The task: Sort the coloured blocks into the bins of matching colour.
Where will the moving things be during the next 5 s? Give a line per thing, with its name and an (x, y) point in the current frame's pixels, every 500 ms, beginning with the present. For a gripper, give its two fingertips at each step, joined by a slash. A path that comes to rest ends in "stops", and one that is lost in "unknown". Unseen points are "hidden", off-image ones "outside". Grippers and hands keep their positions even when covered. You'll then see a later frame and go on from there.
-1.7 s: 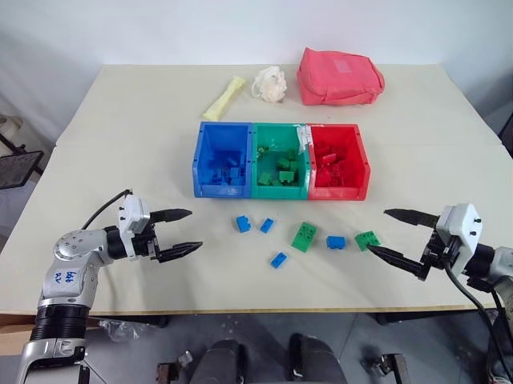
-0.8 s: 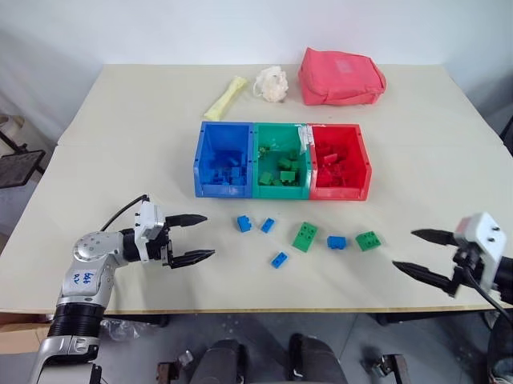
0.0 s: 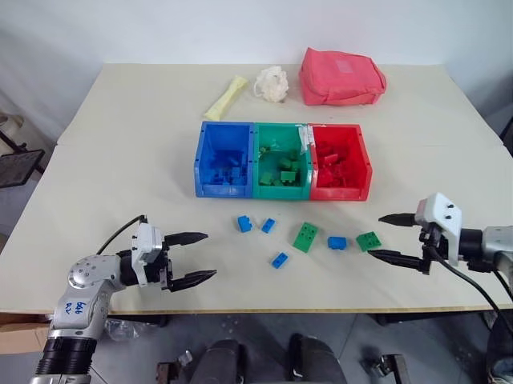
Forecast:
small green block: (368, 241) (363, 235) (335, 200) (281, 155) (260, 158) (263, 158) (263, 158) (263, 158) (263, 158) (259, 158) hidden
wide blue block: (336, 242) (336, 242) (334, 242) (332, 242) (333, 242) (334, 242) (334, 242) (335, 242) (323, 212) (283, 170) (227, 166)
left gripper: (208, 236)/(217, 271) (207, 233)/(217, 268) (207, 225)/(217, 260) (212, 216)/(221, 251) (219, 217)/(224, 255) (221, 223)/(223, 261) (220, 225)/(221, 262) (222, 229)/(223, 268) (223, 228)/(225, 267) (224, 224)/(227, 263) (224, 223)/(229, 262)
right gripper: (378, 219)/(367, 251) (365, 221)/(357, 245) (335, 191)/(326, 210) (295, 139)/(281, 162) (312, 162)/(297, 195) (365, 214)/(355, 251) (367, 222)/(358, 259) (338, 229)/(334, 252) (319, 204)/(315, 220) (281, 162)/(275, 177) (236, 128)/(225, 154)

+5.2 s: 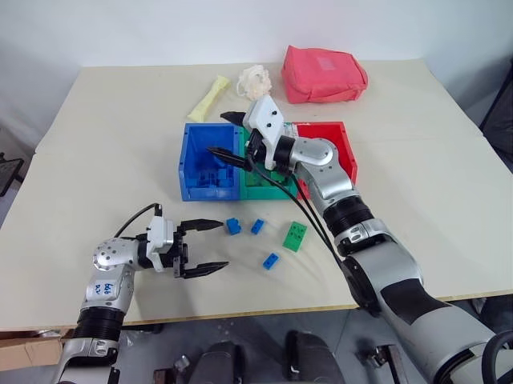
wide blue block: (204, 173) (204, 171) (210, 170) stops
long green block: (295, 236) (296, 236) (300, 236) (303, 236) (303, 236) (298, 235) (284, 238) (289, 204) (279, 174) (270, 170) (271, 170)
left gripper: (224, 224)/(229, 262) (225, 219)/(230, 258) (224, 220)/(228, 258) (224, 222)/(227, 261) (226, 233)/(231, 273) (226, 234)/(233, 275) (226, 230)/(233, 270) (226, 224)/(232, 263) (228, 219)/(233, 257) (225, 224)/(229, 261) (237, 233)/(243, 271)
right gripper: (220, 115)/(206, 148) (269, 158)/(261, 195) (339, 207)/(331, 243) (371, 232)/(365, 266) (324, 223)/(328, 257) (293, 218)/(301, 249) (291, 227)/(293, 246) (301, 199)/(297, 216) (297, 160)/(285, 189) (320, 190)/(315, 226) (330, 207)/(329, 245)

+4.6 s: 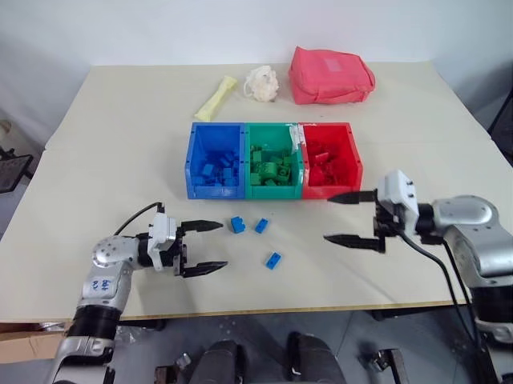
small green block: (258, 158) (261, 158) (263, 158) stops
long green block: (269, 170) (272, 170) (275, 170) stops
narrow blue block: (274, 260) (276, 260) (277, 261) (278, 261) (278, 261) (277, 257) (269, 238) (251, 170) (216, 146) (223, 162) (220, 164)
left gripper: (224, 226)/(228, 262) (240, 235)/(247, 274) (257, 244)/(266, 285) (275, 244)/(285, 282) (286, 246)/(293, 279) (288, 253)/(290, 263) (280, 234)/(283, 243) (264, 164)/(267, 172) (221, 138)/(236, 148) (225, 134)/(247, 162) (220, 150)/(241, 179)
right gripper: (326, 200)/(323, 237) (331, 209)/(331, 247) (336, 218)/(339, 257) (340, 225)/(342, 265) (344, 229)/(344, 269) (345, 231)/(346, 270) (350, 233)/(350, 274) (359, 185)/(347, 222) stops

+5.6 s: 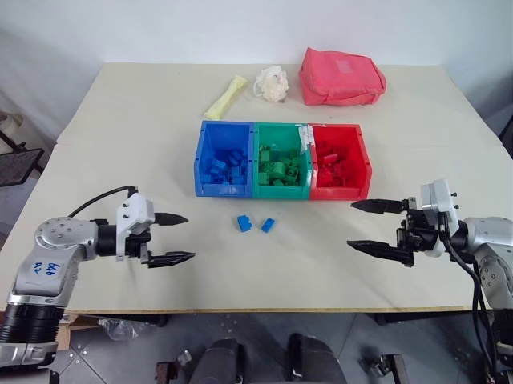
chunky blue block: (244, 223) (245, 223) (242, 208) (230, 181) (217, 166) (217, 166) (217, 166) (217, 166) (222, 166) stops
small narrow blue block: (269, 225) (269, 225) (269, 225) (269, 225) (269, 225) (269, 225) (269, 225) (269, 225) (268, 222) (258, 200) (236, 164)
left gripper: (189, 221)/(196, 254) (235, 211)/(244, 237) (243, 200)/(251, 217) (231, 166)/(245, 186) (215, 148)/(237, 176) (181, 197)/(195, 229) (186, 218)/(197, 251) (245, 208)/(259, 238) (267, 208)/(277, 228) (263, 194)/(269, 203) (233, 143)/(250, 164)
right gripper: (350, 205)/(346, 242) (348, 207)/(343, 244) (352, 207)/(345, 244) (354, 199)/(345, 237) (353, 194)/(345, 232) (350, 198)/(345, 235) (348, 203)/(345, 241) (352, 219)/(349, 257) (355, 222)/(351, 260) (359, 218)/(352, 256) (359, 213)/(351, 251)

